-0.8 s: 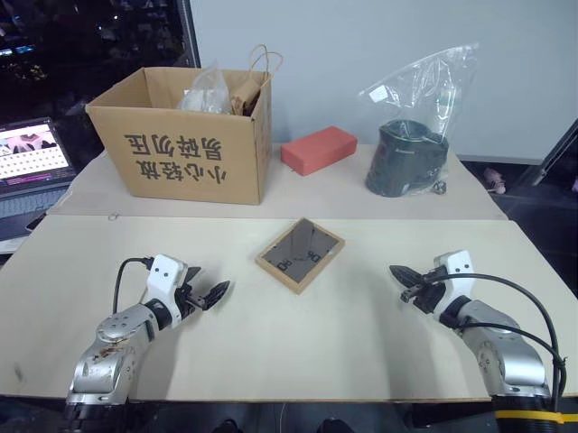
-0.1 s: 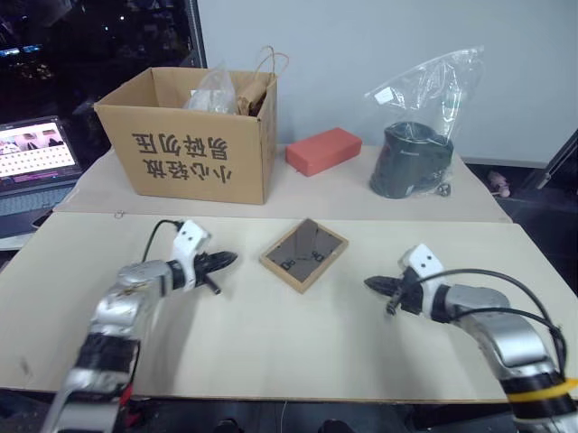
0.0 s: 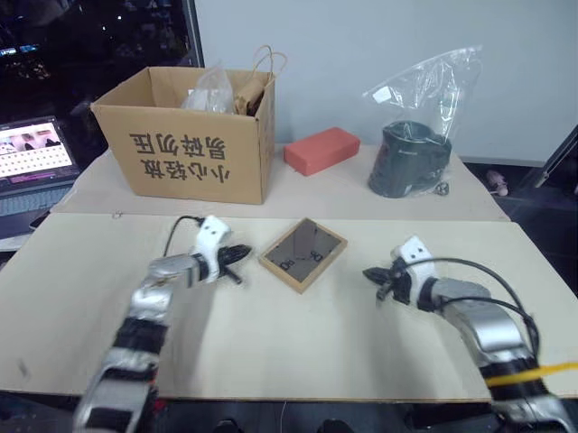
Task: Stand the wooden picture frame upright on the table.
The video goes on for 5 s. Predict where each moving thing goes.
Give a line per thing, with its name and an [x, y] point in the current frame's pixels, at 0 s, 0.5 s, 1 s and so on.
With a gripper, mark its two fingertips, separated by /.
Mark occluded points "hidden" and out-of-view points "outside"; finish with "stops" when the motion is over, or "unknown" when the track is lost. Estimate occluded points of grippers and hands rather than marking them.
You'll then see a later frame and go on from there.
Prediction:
wooden picture frame: [302, 255] [313, 265] [291, 299] [279, 305] [281, 305] [285, 304] [286, 303] [283, 289] [284, 270] [287, 257] [291, 258]
left gripper: [250, 247]/[251, 250] [282, 269]/[283, 272] [262, 294]/[262, 298] [234, 287]/[235, 289] [242, 298]/[245, 298] [258, 317]/[264, 313] [276, 320]/[282, 316] [278, 311]/[282, 307] [274, 296]/[279, 293] [277, 283]/[281, 280] [280, 284]/[285, 281]
right gripper: [363, 271]/[362, 273] [338, 254]/[337, 257] [319, 295]/[319, 298] [312, 315]/[312, 318] [318, 314]/[317, 317] [326, 310]/[325, 313] [321, 312]/[321, 314] [320, 305]/[320, 308] [316, 273]/[313, 282] [303, 239]/[294, 258] [295, 247]/[285, 270]

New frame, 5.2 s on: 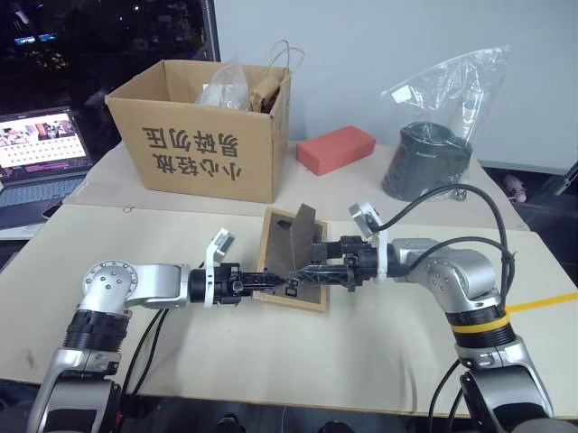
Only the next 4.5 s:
wooden picture frame: [292, 259] [287, 244] [297, 246] [307, 255] [318, 239] [329, 211] [325, 219] [317, 244] [314, 253] [317, 253]
left gripper: [281, 284]/[285, 281] [277, 267]/[281, 264] [283, 267]/[288, 264] [289, 277]/[295, 273] [268, 270]/[277, 273] [233, 257]/[247, 269] [221, 258]/[239, 276] [216, 262]/[237, 282] [211, 260]/[233, 282] [201, 263]/[227, 281]
right gripper: [299, 250]/[290, 274] [360, 228]/[343, 258] [360, 224]/[350, 258] [334, 224]/[334, 257] [328, 226]/[329, 247] [331, 227]/[326, 235] [327, 246]/[319, 250] [321, 269]/[313, 272] [325, 283]/[314, 293] [398, 291]/[384, 310]

